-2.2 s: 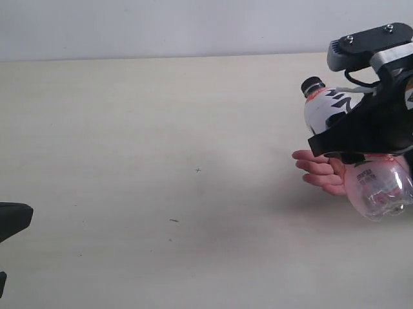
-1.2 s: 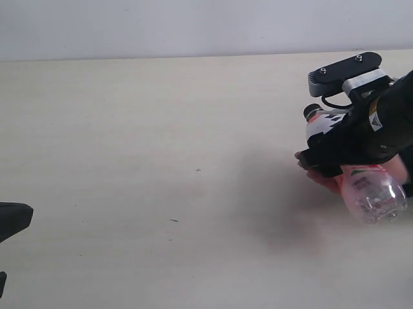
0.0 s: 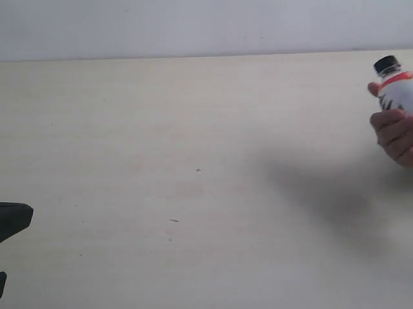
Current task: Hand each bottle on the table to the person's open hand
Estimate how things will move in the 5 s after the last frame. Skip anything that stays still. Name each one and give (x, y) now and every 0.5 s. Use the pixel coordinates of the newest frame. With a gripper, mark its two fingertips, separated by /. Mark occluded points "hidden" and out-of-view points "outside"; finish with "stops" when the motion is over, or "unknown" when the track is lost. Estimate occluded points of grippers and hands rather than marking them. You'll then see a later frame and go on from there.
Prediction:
robot's left gripper: (25, 214)/(27, 216) (25, 214)/(27, 216) (25, 214)/(27, 216) (25, 214)/(27, 216) (25, 214)/(27, 216) (25, 214)/(27, 216) (25, 214)/(27, 216) (25, 214)/(27, 216) (25, 214)/(27, 216) (25, 214)/(27, 216) (4, 197)/(5, 198)

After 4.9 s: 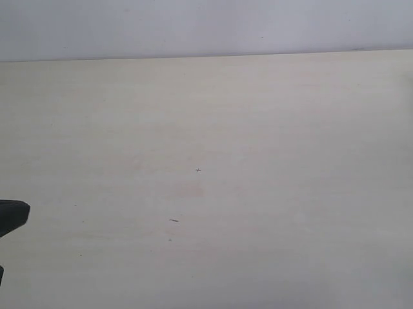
robot's left gripper: (21, 210)/(22, 212) outside outside outside outside outside outside outside outside outside outside

